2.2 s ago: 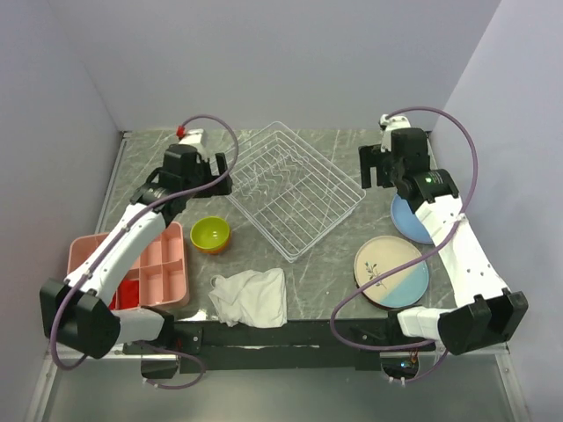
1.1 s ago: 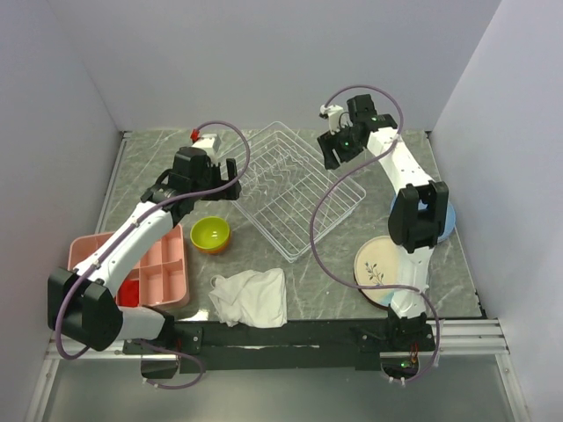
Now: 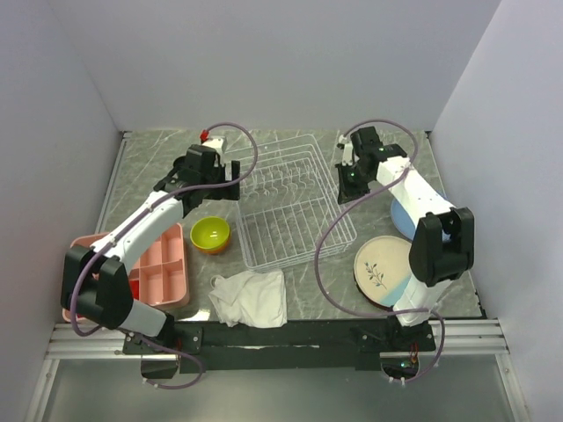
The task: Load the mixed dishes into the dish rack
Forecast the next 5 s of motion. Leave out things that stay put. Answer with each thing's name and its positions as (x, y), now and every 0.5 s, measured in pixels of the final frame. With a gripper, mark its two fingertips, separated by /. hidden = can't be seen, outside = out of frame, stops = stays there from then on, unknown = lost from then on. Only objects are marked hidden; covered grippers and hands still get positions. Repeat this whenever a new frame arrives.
dark blue mug: (186, 169) (186, 169) hidden (186, 169) (188, 170) (188, 171) (188, 167) (187, 163) (207, 139) (241, 142) (259, 152)
robot's left gripper: (210, 187)/(238, 189) (219, 181)/(246, 183) (220, 162)/(248, 165) (168, 132)/(194, 143) (170, 161)/(183, 176) (175, 160)/(185, 174) (184, 169)/(186, 173) (187, 164)/(188, 165) (206, 130)/(207, 131) (241, 149)/(241, 149) (251, 150)/(252, 150)
robot's right gripper: (339, 202)/(339, 202) (338, 212)/(338, 212) (343, 215)/(343, 215) (334, 202)/(351, 200) (314, 190)/(331, 185) (312, 192)/(329, 187) (313, 193)/(329, 188) (313, 192)/(329, 186) (305, 181)/(321, 175) (286, 162)/(296, 159) (283, 152)/(286, 151)

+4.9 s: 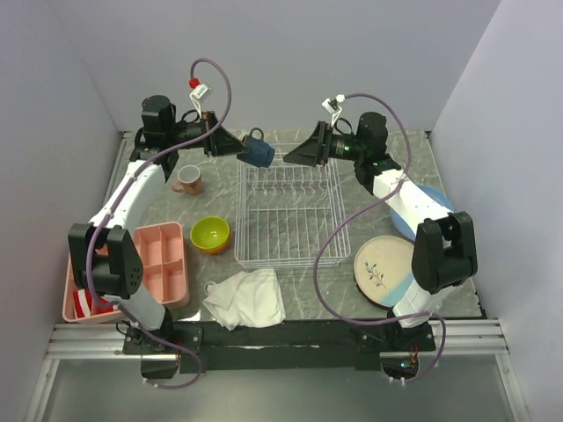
dark blue mug: (257, 151) (262, 153) (263, 154) (267, 154) (281, 147) (305, 144) hidden hidden hidden hidden (316, 166)
robot's left gripper: (249, 148)/(249, 148) (255, 150)/(255, 150) (255, 151)/(255, 151) (255, 151)/(256, 151) (219, 135)/(227, 135) (216, 149)/(225, 150) (215, 156)/(225, 159) (213, 158)/(223, 160) (209, 158)/(219, 159) stops
robot's right gripper: (285, 157)/(289, 156) (274, 156)/(277, 155) (264, 157)/(267, 156) (264, 158)/(266, 158) (275, 151)/(286, 140) (306, 149)/(314, 131) (324, 160)/(324, 140) (327, 167)/(322, 148) (329, 173)/(322, 156) (329, 172)/(321, 154) (328, 169)/(320, 147)

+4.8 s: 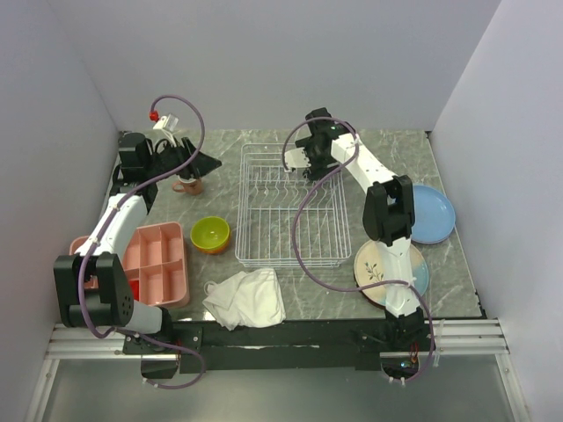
pink mug: (188, 180) (188, 180) (188, 180) (188, 180) (191, 172) (218, 161) (247, 158) (253, 162) stops
robot's left gripper: (210, 160)/(220, 162) (185, 148)/(202, 153) (182, 173)/(194, 182) (191, 179)/(200, 187) (197, 182)/(197, 182) (218, 145)/(218, 145) (240, 150)/(240, 150) (247, 153)/(247, 153) stops
robot's right gripper: (329, 170)/(320, 148) (323, 154)/(324, 128) (298, 146)/(314, 132) (298, 148)/(314, 137) (299, 151)/(315, 141) (280, 135)/(290, 134) (278, 150)/(284, 149) (265, 163)/(270, 164) (259, 164)/(261, 166) (258, 167)/(260, 169) (258, 170)/(260, 172)

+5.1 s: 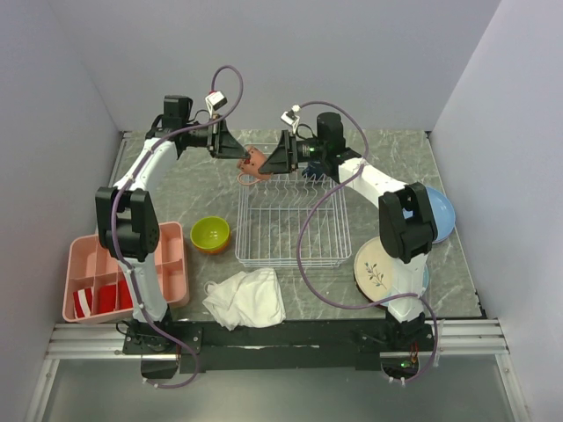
pink mug: (255, 164) (259, 164) (280, 126) (283, 158) hidden hidden hidden hidden (297, 164) stops
robot's left gripper: (249, 156)/(249, 155) (245, 157)/(245, 155) (227, 161)/(230, 160) (220, 172)/(224, 173) (214, 178)/(218, 180) (213, 180)/(218, 182) (214, 181)/(218, 184) (210, 176)/(217, 180) (200, 204)/(210, 218) (209, 212)/(219, 232) (222, 214)/(231, 229)
robot's right gripper: (258, 171)/(261, 172) (263, 170)/(269, 169) (286, 138)/(296, 124) (298, 164)/(299, 146) (305, 166)/(302, 149) (303, 169)/(296, 154) (307, 170)/(298, 155) (306, 165)/(297, 145) (305, 149)/(310, 122) (356, 144)/(383, 135) (380, 197)/(406, 196)

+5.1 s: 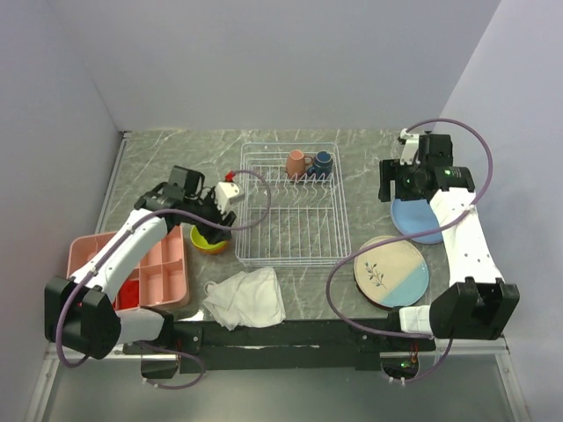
lime green bowl: (210, 233) (210, 233) (211, 221) (228, 204) (258, 192) (280, 187) (284, 193) (284, 192) (285, 192) (286, 193) (287, 197)
robot's left gripper: (222, 221)/(231, 236) (218, 236)/(225, 248) (223, 237)/(223, 237) (229, 191)/(229, 192) (258, 176)/(258, 176) (274, 183)/(274, 183) (279, 187)/(279, 187) (280, 186)/(280, 186) (282, 186)/(282, 186) (281, 182)/(281, 182) (276, 189)/(280, 184)
robot's right gripper: (380, 196)/(407, 194) (378, 194)/(404, 193) (376, 194)/(402, 193) (349, 182)/(366, 184) (312, 182)/(318, 193) (301, 186)/(306, 200) (299, 192)/(303, 206) (295, 189)/(298, 203) (294, 189)/(297, 200) (296, 189)/(298, 198) (297, 195)/(302, 202)

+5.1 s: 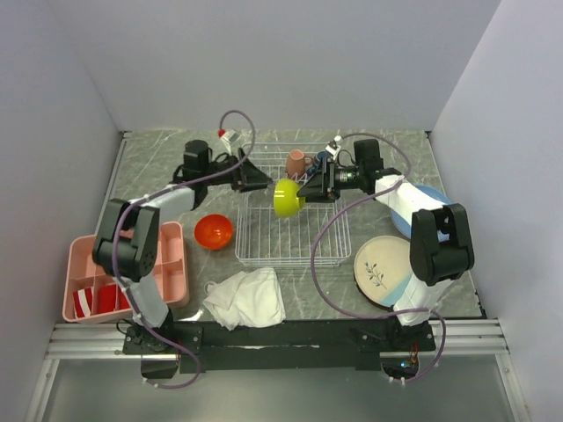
lime green bowl: (288, 198) (302, 216) (320, 231) stops
orange bowl: (214, 231) (214, 231) (214, 231) (214, 233) (216, 231) (215, 220) (219, 178) (248, 191) (250, 184) stops
robot's left gripper: (267, 185)/(272, 180) (226, 171)/(240, 177) (209, 213)/(221, 225) (216, 225)/(225, 241) (217, 236)/(222, 245) (221, 239)/(221, 239) (222, 182)/(222, 182) (244, 185)/(244, 185) (244, 177)/(244, 177) stops
robot's right gripper: (298, 194)/(304, 199) (306, 214)/(316, 207) (321, 231)/(328, 218) (317, 232)/(329, 211) (309, 204)/(326, 185) (312, 200)/(330, 182) (302, 170)/(320, 170) (278, 181)/(283, 192) (266, 183)/(270, 195) (256, 185)/(260, 196) (256, 186)/(259, 195)

